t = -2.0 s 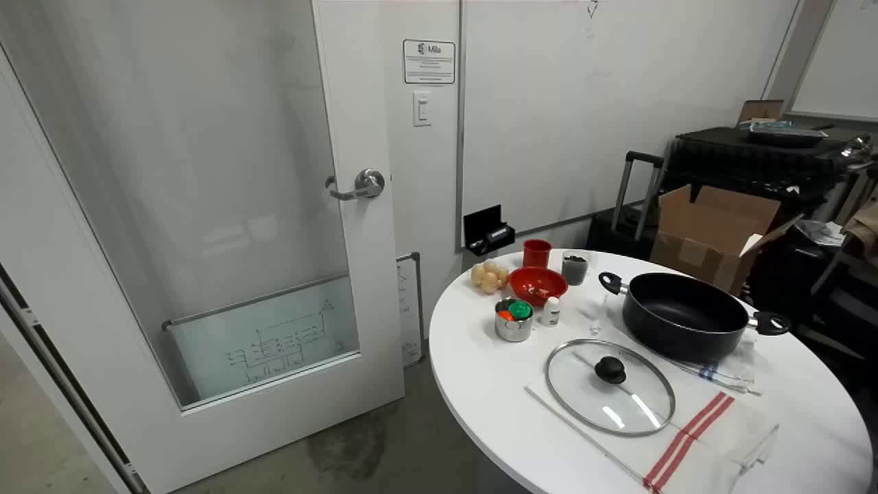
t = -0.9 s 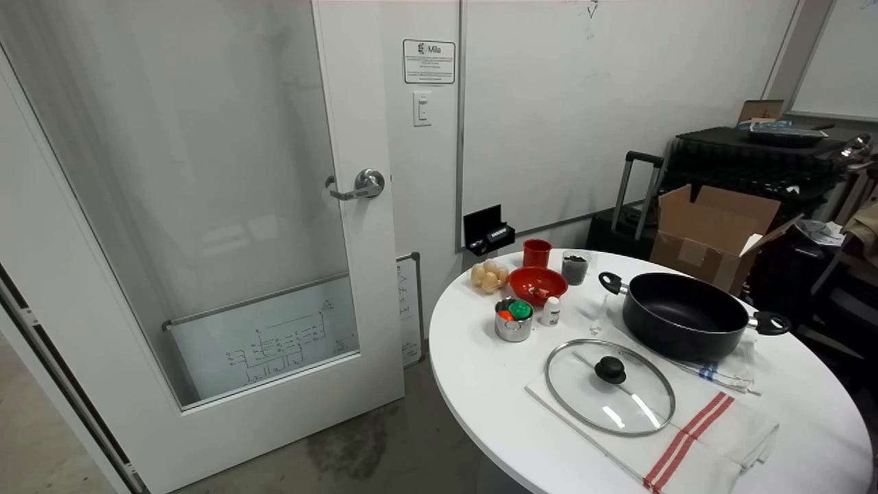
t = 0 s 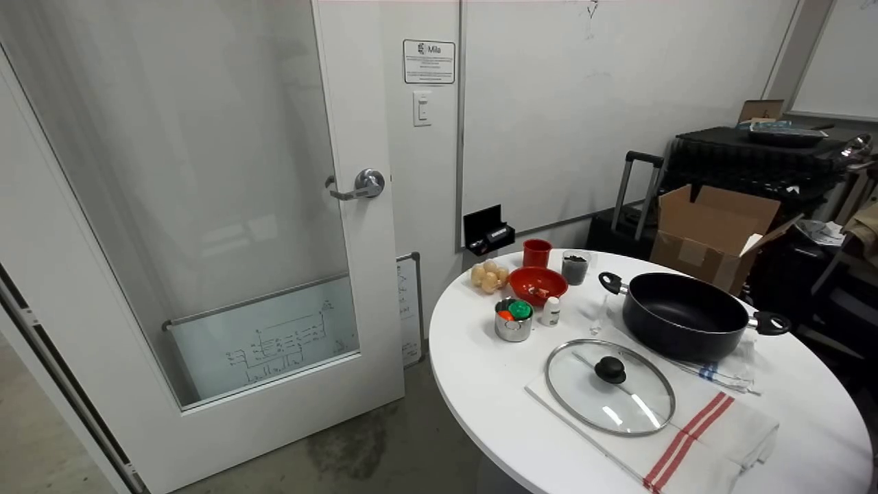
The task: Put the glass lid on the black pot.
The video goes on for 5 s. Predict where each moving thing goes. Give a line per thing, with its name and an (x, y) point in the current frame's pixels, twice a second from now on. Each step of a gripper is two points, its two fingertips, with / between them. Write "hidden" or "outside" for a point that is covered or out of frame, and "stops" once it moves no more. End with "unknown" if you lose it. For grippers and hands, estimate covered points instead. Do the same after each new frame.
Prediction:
gripper: outside outside (789, 137)/(831, 154) (713, 174)/(753, 193) (671, 218)/(713, 237) (653, 264)/(699, 280) (631, 289)/(676, 306) (627, 291)/(671, 308) (623, 302)/(668, 318) (613, 326)/(657, 346) (603, 346)/(645, 367)

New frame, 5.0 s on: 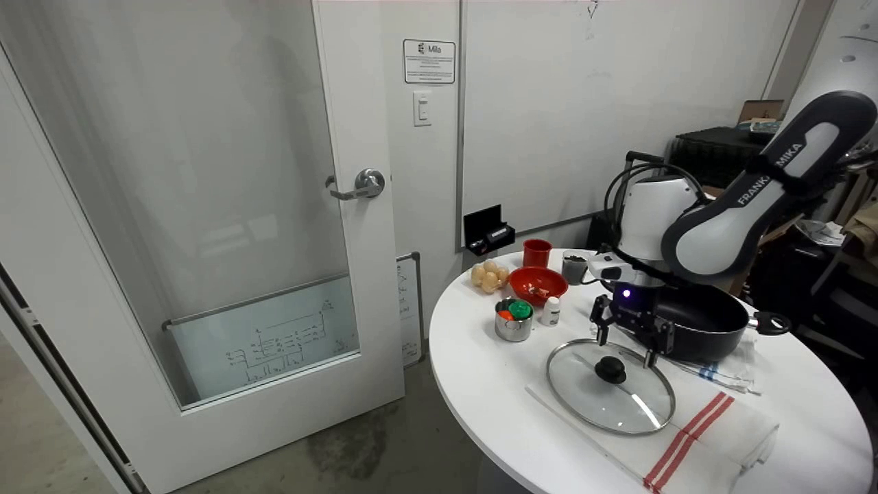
glass lid with black knob: (610, 387) (610, 387) (608, 384) (598, 377) (583, 366) (596, 327) (630, 298) (659, 289) (689, 280) (698, 287) (694, 295)
gripper: (603, 346)/(645, 367) (591, 352)/(631, 375) (590, 358)/(620, 375) (589, 357)/(610, 370) (574, 344)/(595, 357) (589, 305)/(608, 319) (625, 275)/(641, 289) (667, 262)/(677, 275) (691, 260)/(697, 272) (700, 270)/(704, 281) (696, 278)/(698, 288)

